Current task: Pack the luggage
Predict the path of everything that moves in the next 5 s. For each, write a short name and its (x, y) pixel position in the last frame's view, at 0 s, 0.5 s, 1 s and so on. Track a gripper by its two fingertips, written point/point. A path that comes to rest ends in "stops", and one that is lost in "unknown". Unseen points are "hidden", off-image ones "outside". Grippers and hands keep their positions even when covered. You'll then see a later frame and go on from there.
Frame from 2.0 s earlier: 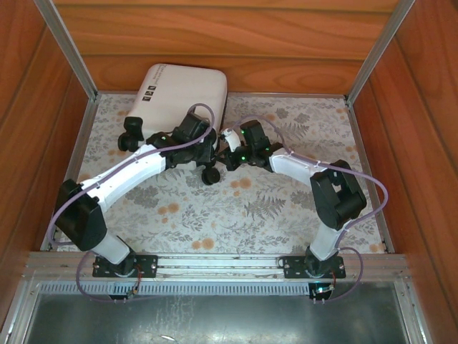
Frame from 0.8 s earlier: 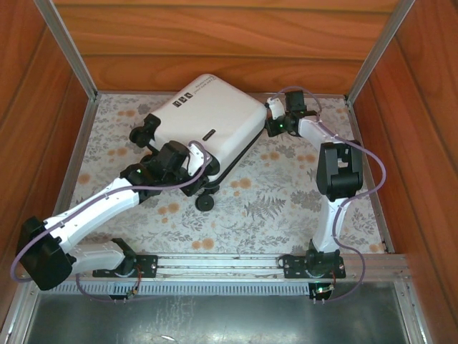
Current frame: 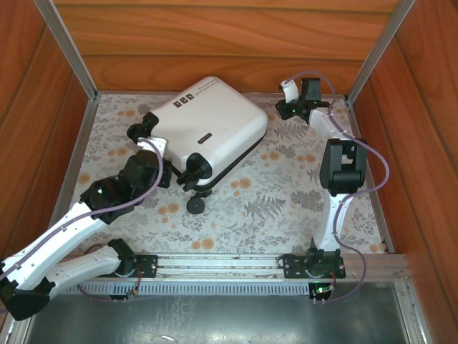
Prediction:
white hard-shell suitcase: (205, 137) (206, 134) (208, 123) (203, 114) (190, 113) (177, 112) stops
robot's left gripper: (158, 156)/(171, 159) (137, 162)/(142, 160) (150, 123)/(157, 121) (135, 105)/(148, 104) (114, 132)/(128, 126) (119, 159)/(131, 152) (119, 168)/(132, 158) (115, 171)/(136, 156) (117, 169)/(137, 155) (126, 166)/(144, 154) (131, 162)/(148, 152)
robot's right gripper: (275, 106)/(279, 104) (254, 110)/(256, 108) (260, 129)/(262, 127) (227, 155)/(229, 152) (216, 160)/(221, 153) (194, 180)/(204, 170) (173, 174)/(186, 164) (180, 168)/(187, 164) (186, 166)/(186, 166) (190, 164)/(190, 164) (196, 162)/(196, 162)

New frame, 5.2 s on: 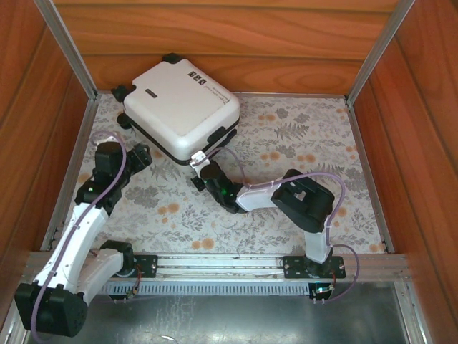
white hard-shell suitcase: (181, 112) (186, 112) (190, 110) (192, 110) (192, 110) (192, 110) (192, 108) (189, 112) (187, 130) (188, 137) (189, 138)
robot's left gripper: (130, 156)/(148, 147) (117, 106)/(140, 97) (108, 93)/(124, 81) (132, 85)/(147, 76) (128, 91)/(142, 82) (126, 101)/(141, 93) (127, 107)/(140, 98) (126, 116)/(138, 107) (116, 137)/(131, 128) (101, 126)/(119, 117) (111, 147)/(128, 137)
robot's right gripper: (197, 162)/(197, 162) (208, 159)/(208, 159) (232, 154)/(244, 151) (269, 123)/(281, 128) (246, 131)/(256, 138) (239, 126)/(248, 132) (236, 130)/(241, 133) (236, 129)/(239, 130) (238, 149)/(241, 150) (241, 165)/(251, 165) (232, 201)/(241, 192)

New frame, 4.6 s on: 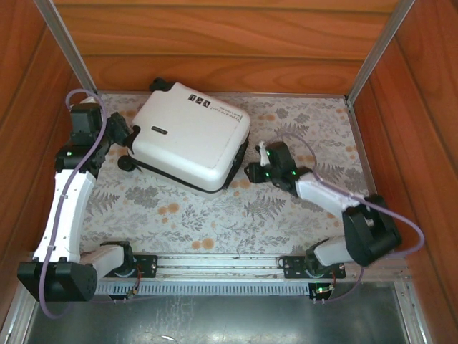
robot's left gripper: (105, 128)/(123, 119) (108, 150)/(125, 139) (105, 152)/(121, 139) (105, 152)/(121, 139) (106, 153)/(122, 140) (107, 155)/(123, 142) (107, 155)/(123, 142) (107, 155)/(123, 141) (110, 150)/(124, 134) (115, 143)/(126, 126) (122, 137)/(127, 128)
robot's right gripper: (244, 171)/(255, 169) (228, 200)/(237, 190) (218, 194)/(225, 186) (223, 188)/(224, 188) (225, 188)/(225, 187) (227, 185)/(228, 185) (229, 184)/(229, 184) stops

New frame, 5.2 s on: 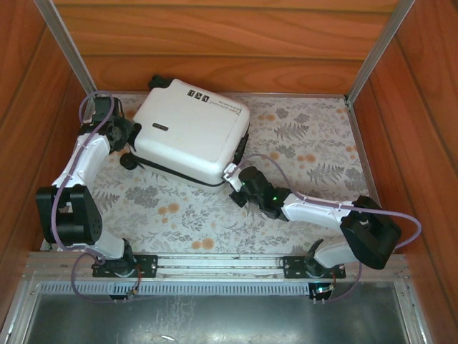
robot's right gripper: (231, 182)/(231, 182) (233, 179)/(233, 179) (238, 173)/(238, 173) (241, 167)/(241, 167) (242, 162)/(242, 162) (245, 155)/(245, 155) (249, 144)/(249, 144) (252, 138)/(252, 138) (255, 132)/(255, 132) (255, 126)/(255, 126) (255, 125)/(255, 125)

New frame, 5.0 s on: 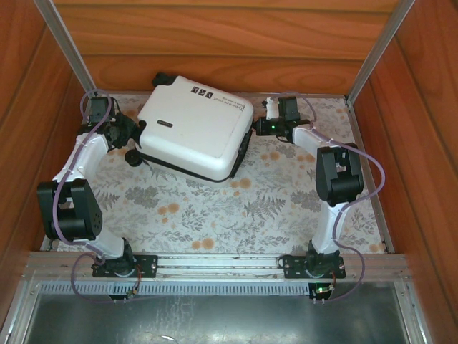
white hard-shell suitcase: (194, 132) (192, 130) (189, 135) (188, 136) (186, 139) (184, 145) (182, 148) (182, 148) (182, 148) (180, 144) (178, 139)
robot's left gripper: (126, 134)/(132, 125) (126, 134)/(132, 125) (116, 138)/(125, 127) (102, 161)/(108, 154) (121, 150)/(127, 144) (114, 144)/(127, 134) (122, 131)/(144, 139) (202, 196)/(209, 215) (203, 209)/(210, 226) (194, 200)/(204, 216) (188, 194)/(199, 209)
robot's right gripper: (255, 125)/(255, 125) (254, 122)/(255, 122) (271, 105)/(279, 105) (241, 106)/(245, 105) (232, 127)/(235, 125) (226, 147)/(230, 144) (252, 138)/(262, 135) (274, 145)/(288, 144) (273, 152)/(288, 151) (271, 155)/(286, 153) (270, 156)/(285, 154)

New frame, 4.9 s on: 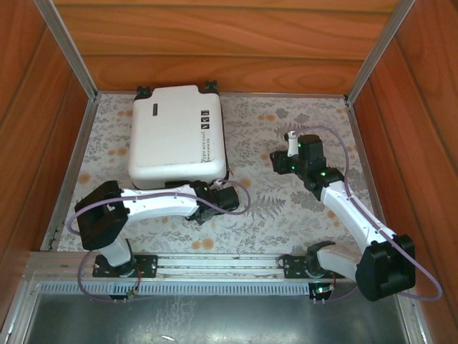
white hard-shell suitcase: (178, 140) (178, 134) (180, 125) (179, 120) (178, 117) (178, 116) (178, 116) (178, 120) (177, 125) stops
robot's left gripper: (188, 193)/(199, 208) (189, 190)/(200, 205) (193, 179)/(203, 195) (190, 169)/(198, 186) (184, 165)/(191, 182) (187, 166)/(193, 183) (190, 170)/(192, 177) (191, 175)/(192, 178) (190, 185)/(191, 188) stops
robot's right gripper: (270, 155)/(285, 154) (270, 158)/(285, 156) (272, 163)/(286, 161) (271, 165)/(285, 163) (271, 166)/(285, 164) (270, 166)/(285, 164) (269, 165)/(281, 163) (248, 173)/(259, 167) (224, 176)/(234, 168) (219, 177)/(228, 171) (220, 169)/(225, 166)

